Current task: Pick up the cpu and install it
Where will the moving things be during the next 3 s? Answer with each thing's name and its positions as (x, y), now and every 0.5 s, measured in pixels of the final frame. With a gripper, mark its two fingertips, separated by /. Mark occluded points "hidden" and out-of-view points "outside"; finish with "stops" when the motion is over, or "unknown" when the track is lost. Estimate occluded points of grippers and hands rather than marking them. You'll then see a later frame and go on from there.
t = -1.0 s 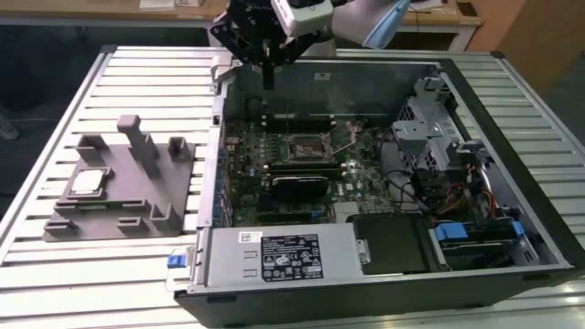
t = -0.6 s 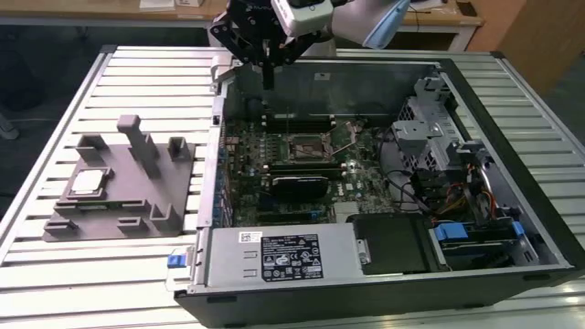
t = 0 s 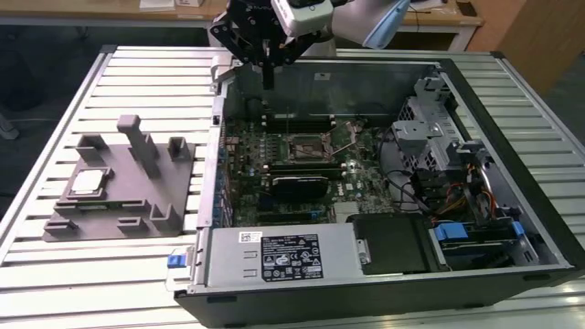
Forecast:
gripper: (270, 103)/(270, 103) (270, 103)/(270, 103) (269, 103)/(269, 103) (265, 103)/(265, 103) (260, 103)/(260, 103) (254, 103)/(253, 103) (247, 103)/(247, 103)

